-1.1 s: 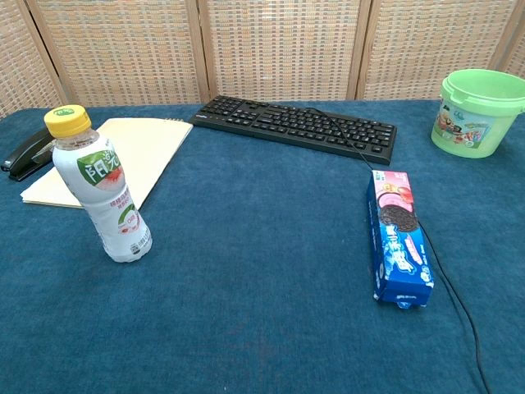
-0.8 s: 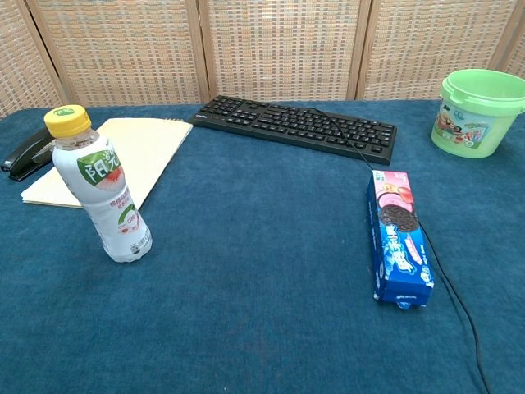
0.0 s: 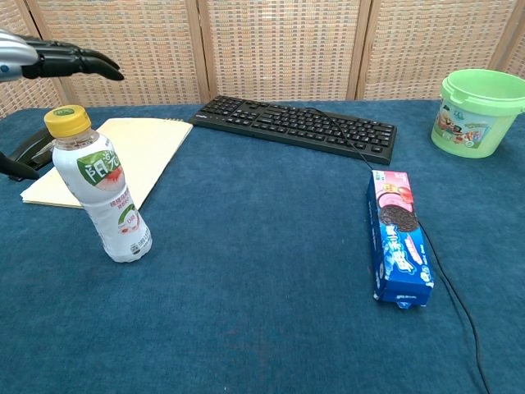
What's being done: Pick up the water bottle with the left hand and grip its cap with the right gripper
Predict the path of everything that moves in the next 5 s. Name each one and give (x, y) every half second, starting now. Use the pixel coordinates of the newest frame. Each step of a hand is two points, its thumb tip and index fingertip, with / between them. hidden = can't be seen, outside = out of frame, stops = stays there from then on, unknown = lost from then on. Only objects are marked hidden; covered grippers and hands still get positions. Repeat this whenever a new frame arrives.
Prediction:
white bottle with yellow cap: (102, 189) (102, 189) (94, 191) (102, 163) (154, 78) (246, 49) (309, 41) (330, 36) (333, 39) (334, 43) (339, 42)
left robot hand: (38, 176)/(123, 78) (70, 185)/(140, 108) (71, 194)/(103, 149) (82, 160)/(109, 118) (131, 61)/(153, 24) (233, 19)/(251, 0) (300, 10)/(312, 0) outside outside outside outside
right robot hand: outside outside outside outside outside (499, 121)/(478, 60) (389, 111)/(361, 52) (314, 103)/(305, 54) (292, 93)/(296, 74) (293, 83)/(306, 71) (298, 79)/(311, 67)

